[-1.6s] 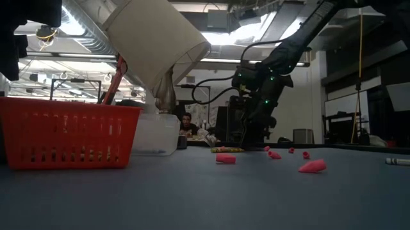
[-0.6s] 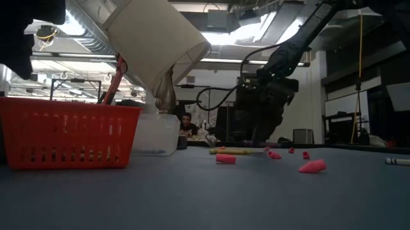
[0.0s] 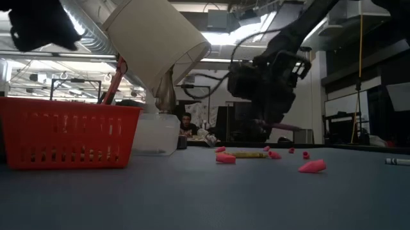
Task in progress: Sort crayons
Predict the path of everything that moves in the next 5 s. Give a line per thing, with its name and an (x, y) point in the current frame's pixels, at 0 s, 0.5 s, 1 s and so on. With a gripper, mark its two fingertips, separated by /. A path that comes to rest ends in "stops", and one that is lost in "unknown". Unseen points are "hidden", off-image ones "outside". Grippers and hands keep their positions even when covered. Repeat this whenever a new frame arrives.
purple crayon: (277, 125) (206, 65) (154, 25) (136, 12) hidden hidden hidden hidden (63, 43) (52, 60) hidden
robot's left gripper: (77, 52)/(77, 43) (86, 38)/(85, 27) (87, 36)/(85, 26) (108, 18)/(107, 8) outside outside outside outside (92, 29)/(92, 28) (48, 84)/(48, 84) (44, 92)/(47, 92)
robot's right gripper: (267, 125)/(266, 126) (222, 71)/(220, 73) (138, 17)/(138, 19) outside outside outside outside outside outside/(141, 12) (159, 31)/(157, 48) (207, 50)/(198, 67)

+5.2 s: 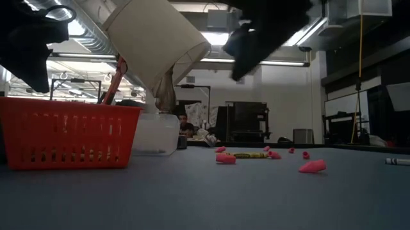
yellow crayon: (247, 155) (247, 155) (247, 155) (247, 155) (246, 155) (245, 155) (227, 146) (191, 84) (180, 22) (189, 11) (187, 12)
robot's left gripper: (43, 92)/(47, 92) (43, 92)/(47, 92) (46, 92)/(51, 91) (46, 92)/(51, 91) (66, 85)/(69, 82) (114, 55)/(116, 49) (143, 65)/(144, 59) (147, 77)/(148, 71) (168, 53)/(170, 44) (182, 14)/(183, 3) (183, 12)/(183, 0)
robot's right gripper: (240, 66)/(229, 78) (286, 119)/(272, 119) (259, 146)/(253, 142) (267, 161)/(261, 156) (266, 162)/(261, 159) (263, 161)/(263, 161) (252, 155)/(252, 155) (206, 100)/(206, 101) (190, 35)/(190, 37) (194, 21)/(193, 24) (193, 24)/(192, 27)

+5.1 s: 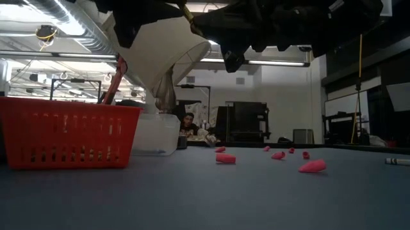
robot's left gripper: (184, 12)/(185, 1) (188, 8)/outside (188, 5)/(189, 4) outside outside outside outside outside outside outside outside
robot's right gripper: (193, 24)/(192, 27) (193, 24)/(192, 27) (193, 25)/(192, 29) (217, 28)/(208, 48) (251, 80)/(240, 97) (251, 80)/(240, 98) (266, 73)/(257, 93) (333, 104)/(329, 115) (390, 135)/(386, 135) outside outside

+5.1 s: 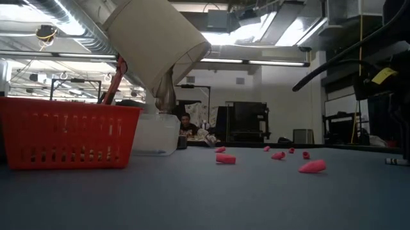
gray crayon: (406, 162) (406, 162) (400, 163) (346, 96) (285, 28) (254, 2) hidden hidden hidden hidden hidden
robot's left gripper: outside outside (137, 18)/(135, 6) (155, 31)/(155, 21) (173, 19)/(174, 9) outside outside outside outside outside outside
robot's right gripper: outside outside outside (349, 121)/(349, 122) (273, 16)/(272, 18) outside outside outside outside outside outside

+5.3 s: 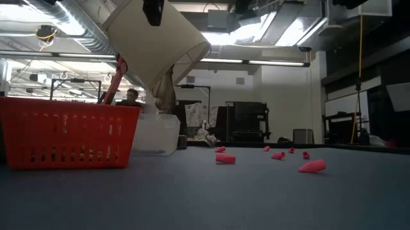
gray crayon: hidden hidden hidden (88, 31) (41, 59) hidden hidden hidden hidden hidden hidden
robot's left gripper: outside outside outside (149, 11)/(148, 10) outside outside (32, 79)/(27, 71) outside outside (98, 17)/(98, 17) (95, 33)/(95, 33)
robot's right gripper: outside outside outside outside outside outside outside outside outside outside (339, 19)/(339, 19)

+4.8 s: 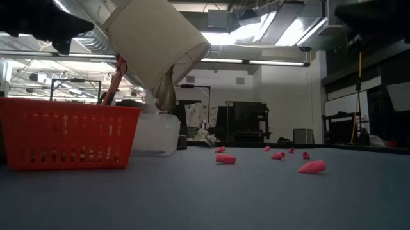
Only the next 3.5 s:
robot's left gripper: (94, 25)/(94, 25) (102, 38)/(102, 38) (108, 54)/(108, 54) stops
robot's right gripper: (338, 7)/(338, 7) (337, 27)/(337, 27) (334, 47)/(334, 47) (329, 63)/(328, 63) (322, 71)/(321, 71) (319, 75)/(319, 75) stops

